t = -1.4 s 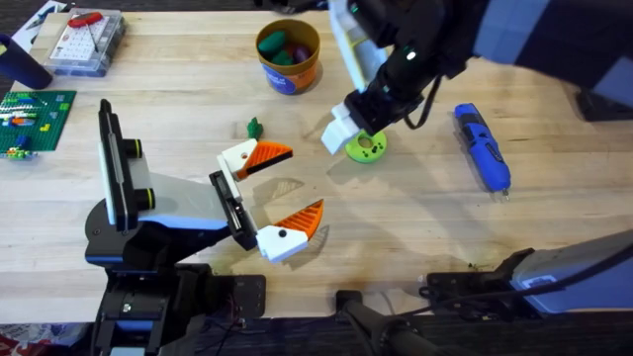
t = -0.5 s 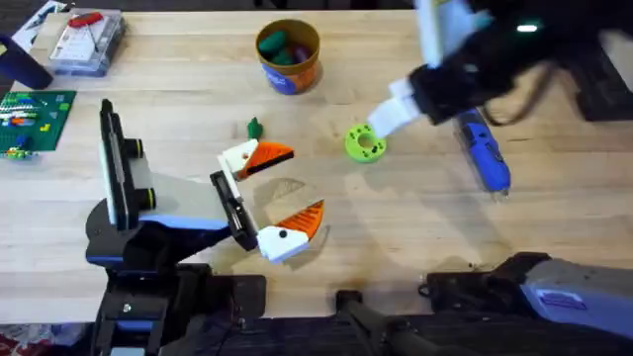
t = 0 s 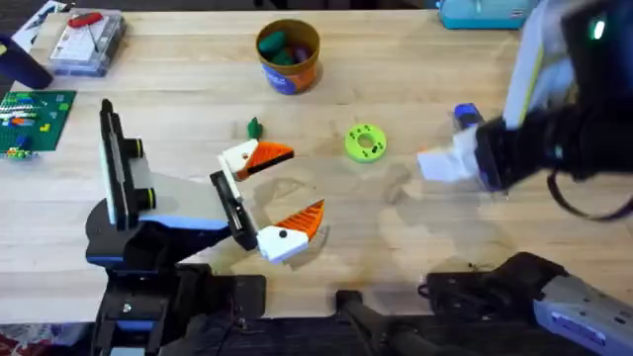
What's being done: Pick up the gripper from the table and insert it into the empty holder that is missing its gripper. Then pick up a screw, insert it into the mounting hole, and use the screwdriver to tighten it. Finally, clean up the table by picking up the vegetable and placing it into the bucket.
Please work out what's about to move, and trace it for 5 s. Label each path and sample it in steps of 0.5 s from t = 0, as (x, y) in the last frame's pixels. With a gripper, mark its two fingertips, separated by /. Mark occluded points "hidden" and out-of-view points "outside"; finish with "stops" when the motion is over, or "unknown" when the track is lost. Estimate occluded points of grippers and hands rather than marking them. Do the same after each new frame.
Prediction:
robot's right gripper: (428, 155)/(479, 132) (437, 184)/(485, 161) (430, 176)/(478, 153) (398, 173)/(437, 148) (381, 162)/(418, 140) (367, 154)/(403, 134) (367, 153)/(394, 140) (368, 153)/(385, 145) (370, 153)/(382, 148) (371, 154)/(380, 150) (376, 151)/(376, 151)

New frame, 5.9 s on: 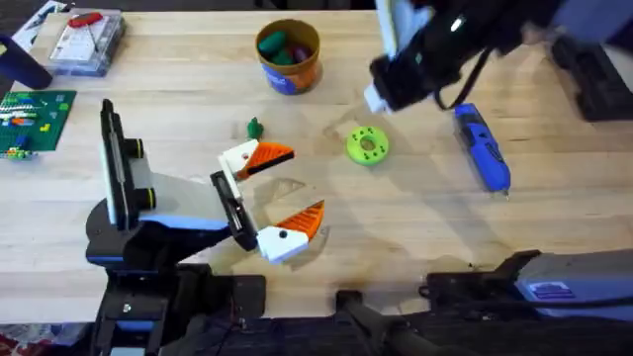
robot's right gripper: (382, 107)/(382, 107) (383, 67)/(383, 67) (311, 85)/(311, 85) (272, 124)/(272, 124) (249, 149)/(249, 149) (254, 149)/(254, 149) (258, 131)/(258, 131) (262, 139)/(262, 139) (250, 142)/(250, 142) stops

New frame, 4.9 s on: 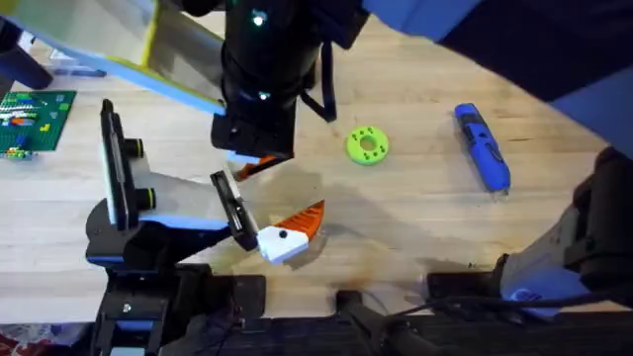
robot's right gripper: (249, 143)/(249, 143) (249, 148)/(249, 148) (248, 151)/(248, 151) (248, 150)/(248, 150) (249, 150)/(249, 150) (250, 152)/(250, 152) stops

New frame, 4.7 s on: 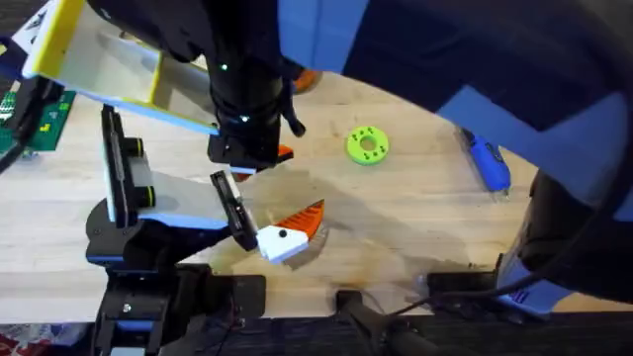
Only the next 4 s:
robot's left gripper: (299, 157)/(327, 203) (299, 157)/(327, 203) (299, 157)/(327, 204) (299, 157)/(327, 204) (300, 158)/(327, 202) (313, 179)/(313, 179) stops
robot's right gripper: (251, 157)/(251, 157) (249, 174)/(254, 138) (251, 181)/(259, 121) (252, 181)/(261, 121) (292, 153)/(309, 87) (316, 149)/(334, 76) (294, 150)/(315, 85) (311, 160)/(336, 104) (323, 166)/(348, 107)

